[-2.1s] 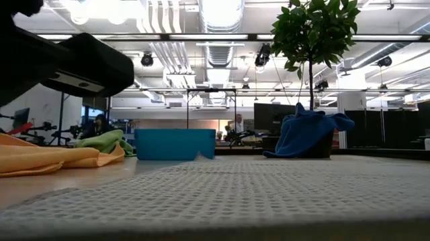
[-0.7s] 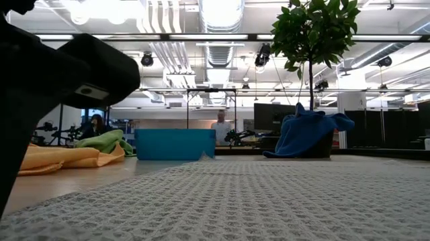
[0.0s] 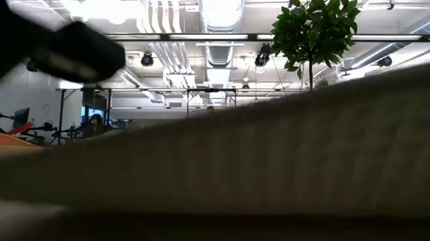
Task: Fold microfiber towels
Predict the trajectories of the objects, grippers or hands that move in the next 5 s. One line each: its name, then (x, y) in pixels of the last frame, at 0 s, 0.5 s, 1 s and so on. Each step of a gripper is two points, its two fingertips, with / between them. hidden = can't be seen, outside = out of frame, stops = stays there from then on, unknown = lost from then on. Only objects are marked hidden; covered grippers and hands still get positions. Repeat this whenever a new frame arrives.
grey waffle towel: (255, 154) (239, 114) (255, 131) (276, 139) (292, 146) (289, 154) (290, 154) (292, 166) (281, 171) (268, 174) (240, 178)
robot's left gripper: outside outside (84, 73)/(84, 73) (162, 88)/(162, 88) (191, 104)/(191, 104) (190, 123)/(190, 123) (201, 120)/(201, 120) (204, 120)/(201, 119) (197, 141)/(196, 141) (151, 183)/(151, 183) (128, 185)/(128, 185)
robot's right gripper: outside outside outside outside outside (396, 133)/(396, 133) (397, 146)/(397, 146) (382, 130)/(392, 132) (367, 148)/(368, 149) (389, 182)/(389, 182) (320, 174)/(320, 174)

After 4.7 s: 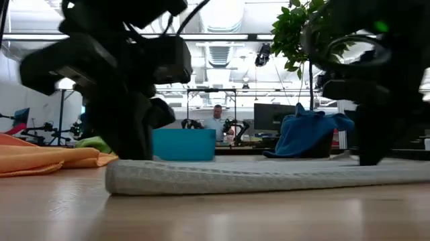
grey waffle towel: (262, 175) (225, 179) (225, 192) (225, 194) (243, 192) (287, 186) (296, 185) (296, 185) (296, 185) (296, 186) (297, 189)
robot's left gripper: (130, 189)/(130, 189) (129, 190)/(129, 190) (179, 188)/(179, 188) (245, 134)/(245, 134) (246, 153)/(246, 153) (237, 168)/(237, 168) (233, 110)/(233, 110) (136, 71)/(119, 65) (180, 124)/(95, 132) (189, 197)/(117, 221) (166, 221)/(164, 222)
robot's right gripper: (364, 179)/(364, 179) (298, 169)/(298, 169) (269, 146)/(269, 146) (285, 115)/(285, 115) (260, 207)/(260, 207) (347, 188)/(347, 188) (318, 73)/(318, 73) (324, 78)/(324, 78) (366, 78)/(366, 78) (397, 72)/(397, 72) (401, 74)/(401, 74)

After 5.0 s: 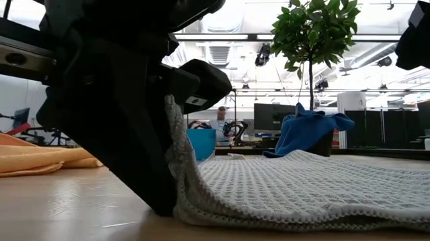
grey waffle towel: (297, 189) (297, 189) (297, 189) (298, 187) (296, 166) (287, 154) (279, 142) (279, 147) (279, 153) (278, 149) (276, 141)
robot's left gripper: (166, 221)/(164, 222) (168, 220)/(164, 222) (161, 224)/(157, 225) (157, 225)/(157, 225) (139, 185)/(139, 185) outside (168, 50)/(168, 50) (173, 87)/(173, 87) (172, 94)/(172, 94) (167, 95)/(167, 95) (166, 79)/(166, 79)
robot's right gripper: (401, 74)/(401, 74) outside outside outside outside outside outside outside outside outside (427, 93)/(427, 93)

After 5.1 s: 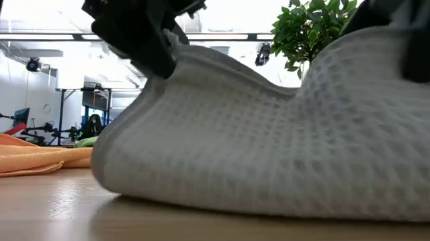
grey waffle towel: (275, 139) (277, 142) (273, 149) (272, 155) (272, 160) (274, 164) (276, 169) (277, 169) (277, 169) (275, 170) (255, 117)
robot's left gripper: (174, 70)/(174, 70) (190, 88)/(190, 88) (190, 115)/(190, 115) (202, 114)/(202, 114) (201, 133)/(201, 133) (215, 120)/(211, 117) (193, 104)/(169, 94) (180, 145)/(151, 150) (176, 175)/(151, 183) (160, 174)/(159, 174) (95, 92)/(95, 92)
robot's right gripper: (398, 94)/(398, 94) (330, 101)/(330, 101) (328, 126)/(328, 126) (317, 138)/(317, 138) (322, 148)/(322, 148) (319, 130)/(321, 133) (315, 43)/(303, 64) (361, 142)/(330, 150) (403, 198)/(363, 189) (405, 207)/(394, 205) outside

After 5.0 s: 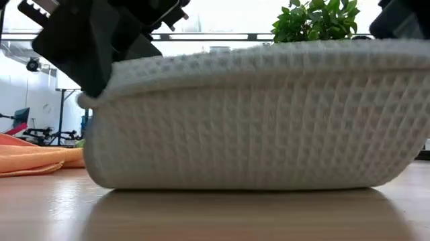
grey waffle towel: (255, 117) (249, 130) (238, 134) (236, 139) (237, 149) (246, 140) (250, 145) (247, 149) (239, 154) (234, 157) (231, 156)
robot's left gripper: (95, 92)/(95, 92) (135, 89)/(135, 88) (136, 112)/(136, 112) (142, 112)/(142, 112) (155, 87)/(155, 87) (163, 115)/(163, 115) (182, 124)/(182, 124) (183, 146)/(183, 146) (183, 149)/(183, 149) (186, 146)/(186, 146) (182, 140)/(182, 140)
robot's right gripper: outside (371, 114)/(371, 115) (327, 116)/(326, 117) (316, 80)/(310, 90) (315, 167)/(315, 167) (320, 192)/(320, 192) (320, 192)/(320, 192) (319, 187)/(319, 187) (297, 121)/(297, 121) (274, 129)/(274, 129) (276, 144)/(276, 144)

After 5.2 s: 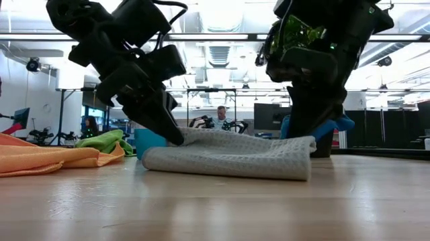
grey waffle towel: (230, 155) (228, 155) (228, 156) (230, 158) (230, 159) (228, 161) (228, 159) (228, 159) (290, 165) (322, 168) (319, 168)
robot's left gripper: (182, 141)/(182, 141) (183, 142)/(183, 142) (188, 138)/(188, 138) (191, 117)/(194, 115) (193, 134)/(193, 134) (193, 153)/(193, 153) (185, 129)/(185, 129) (173, 150)/(173, 150) (182, 170)/(182, 170) (219, 115)/(219, 115) (249, 119)/(249, 119)
robot's right gripper: (287, 152)/(287, 152) (294, 174)/(294, 174) (291, 172)/(291, 172) (278, 149)/(278, 149) (264, 144)/(264, 144) (273, 159)/(273, 159) (268, 136)/(268, 136) (288, 107)/(288, 107) (356, 79)/(356, 79) outside outside

